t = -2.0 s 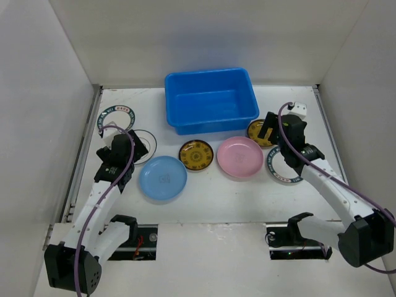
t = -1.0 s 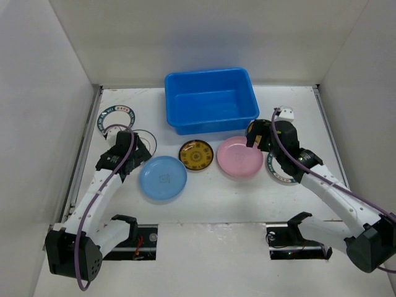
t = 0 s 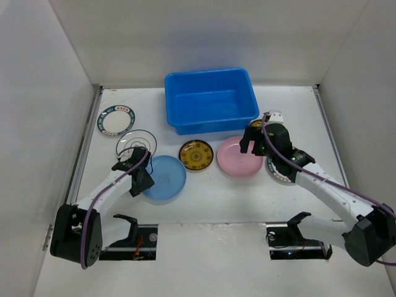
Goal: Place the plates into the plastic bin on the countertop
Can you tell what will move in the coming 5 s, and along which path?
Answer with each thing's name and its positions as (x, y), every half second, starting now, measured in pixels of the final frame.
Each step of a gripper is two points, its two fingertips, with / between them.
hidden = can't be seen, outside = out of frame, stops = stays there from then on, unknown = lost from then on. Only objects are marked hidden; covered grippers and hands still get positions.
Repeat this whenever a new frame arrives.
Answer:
light blue plate: (162, 178) (163, 174) (157, 138) (179, 103) (200, 97) (212, 104) stops
robot's left gripper: (140, 192)/(147, 187) (143, 185)/(144, 184) (136, 151)/(137, 150) (171, 85)/(172, 84) (186, 94)/(187, 94) (193, 107)/(194, 106) (184, 100)/(200, 98) (151, 65)/(176, 58) (132, 146)/(155, 138) (120, 157)/(142, 146) (119, 159)/(141, 147)
robot's right gripper: (241, 142)/(261, 143) (239, 142)/(259, 142) (236, 138)/(256, 138) (240, 138)/(260, 138) (248, 142)/(269, 144) (250, 147)/(271, 148) (252, 149)/(273, 151) (234, 172)/(253, 166) (222, 170)/(239, 161) (219, 173)/(231, 165) (221, 171)/(224, 169)

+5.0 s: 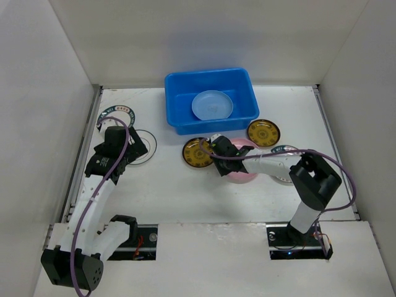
pink plate: (239, 159) (239, 158) (226, 126) (222, 91) (217, 93) (211, 100) stops
white plate with thin dark rim: (136, 147) (136, 147) (136, 147) (136, 147) (136, 147) (136, 147) (136, 147) (136, 147) (137, 146) (139, 137) (140, 111)
robot's left gripper: (119, 159)/(141, 147) (120, 159)/(142, 147) (122, 159)/(144, 148) (125, 164)/(146, 152) (125, 171)/(146, 158) (124, 174)/(145, 161) (123, 175)/(143, 161) (127, 176)/(137, 159) (133, 167)/(135, 158) (134, 159)/(134, 158) (134, 146)/(134, 146)
robot's right gripper: (221, 170)/(224, 169) (222, 167)/(222, 167) (209, 138)/(209, 138) (203, 90)/(203, 90) (196, 90)/(196, 90) (195, 100)/(197, 99) (194, 100)/(206, 94) (205, 112)/(221, 105) (232, 129)/(248, 125) (238, 135)/(254, 131) (240, 134)/(256, 131)

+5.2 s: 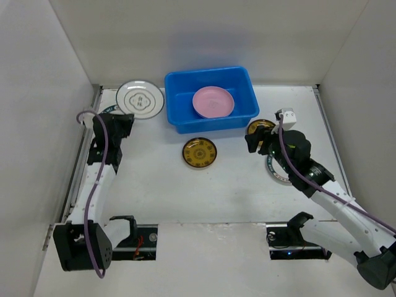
white plate with thin dark rim: (140, 100) (196, 80) (209, 90) (214, 102) stops
white plate with green lettered rim: (288, 164) (288, 164) (288, 164) (288, 164) (288, 164) (288, 164) (288, 163) (288, 160) (289, 134) (265, 105) (219, 95)
robot's left gripper: (132, 115)/(132, 114) (184, 83)/(185, 82) (199, 101)/(200, 101) (195, 104)/(208, 93) (198, 88)/(213, 79) (179, 110)/(196, 101) (163, 121)/(180, 110) (154, 128)/(170, 116) (153, 129)/(169, 117) (144, 134)/(160, 121) (119, 151)/(133, 134)
robot's right gripper: (247, 135)/(262, 133) (276, 138)/(291, 143) (286, 149)/(301, 156) (292, 153)/(306, 163) (285, 163)/(293, 176) (280, 173)/(283, 187) (285, 174)/(285, 188) (285, 177)/(285, 178) (298, 165)/(298, 165) (263, 111)/(263, 111) (227, 103)/(227, 103)

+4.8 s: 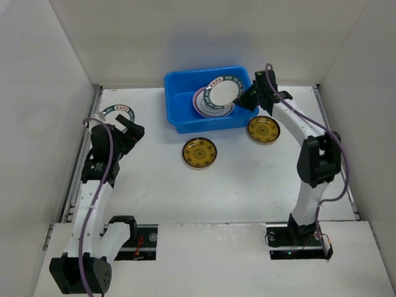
white plate with green lettered rim: (223, 92) (211, 99) (212, 101) (212, 101) (212, 101) (212, 101) (212, 101) (212, 101) (212, 101) (212, 101) hidden
white plate with green lettered rim: (116, 120) (116, 120) (116, 120) (116, 120) (116, 120) (117, 115) (131, 96) (181, 56) (208, 94) (211, 95) (212, 99)
robot's left gripper: (127, 143)/(142, 127) (114, 160)/(128, 142) (115, 161)/(129, 142) (118, 149)/(123, 129) (120, 141)/(119, 127) (120, 131)/(120, 130) (122, 107)/(121, 106) (166, 69)/(167, 68) (196, 102)/(196, 101) (200, 100)/(201, 100) (197, 103)/(201, 100)
robot's right gripper: (235, 102)/(235, 102) (221, 104)/(223, 106) (221, 98)/(230, 105) (236, 104)/(246, 111) (247, 122)/(256, 128) (250, 123)/(259, 129) (251, 124)/(260, 130) (255, 130)/(264, 136) (259, 136)/(268, 142) (265, 139)/(274, 145) (265, 141)/(274, 147)

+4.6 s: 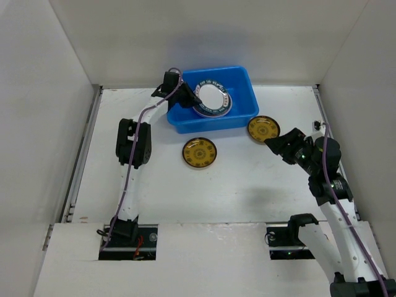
yellow patterned plate: (199, 152) (199, 152) (199, 152) (199, 152) (199, 152) (201, 153) (202, 153) (204, 154) (209, 137) (212, 115) (212, 99)
robot's left gripper: (200, 102)/(201, 102) (196, 103)/(203, 98) (190, 102)/(206, 95) (164, 90)/(185, 84) (168, 166)/(177, 160) (181, 167)/(187, 160) (189, 162)/(191, 159) (191, 162)/(192, 161) (201, 143)/(201, 142) (206, 88)/(206, 88) (200, 102)/(200, 102)
robot's right gripper: (266, 140)/(274, 146) (265, 141)/(274, 147) (265, 141)/(274, 147) (252, 139)/(260, 145) (237, 139)/(245, 144) (235, 137)/(243, 142) (238, 136)/(246, 141) (239, 135)/(247, 140) (248, 129)/(256, 135) (266, 131)/(273, 138) (279, 135)/(286, 143)

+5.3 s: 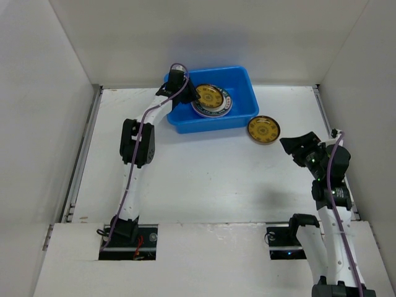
yellow patterned plate: (264, 129) (264, 129) (264, 129) (264, 128) (264, 128) (272, 126) (289, 90) (225, 86) (214, 97) (214, 100) (214, 101)
robot's left gripper: (197, 99)/(200, 97) (192, 100)/(209, 94) (164, 78)/(186, 73) (146, 141)/(167, 133) (132, 145)/(153, 134) (133, 146)/(154, 136) (137, 146)/(158, 136) (129, 156)/(150, 146) (125, 164)/(147, 153) (126, 165)/(147, 154) (131, 159)/(152, 149)
robot's right gripper: (281, 138)/(289, 146) (280, 144)/(287, 153) (275, 143)/(279, 153) (274, 141)/(276, 151) (270, 133)/(272, 139) (278, 138)/(278, 138) (295, 105)/(295, 105) (236, 94)/(236, 94) (222, 98)/(225, 100) (222, 97)/(234, 102) (241, 96)/(262, 100)

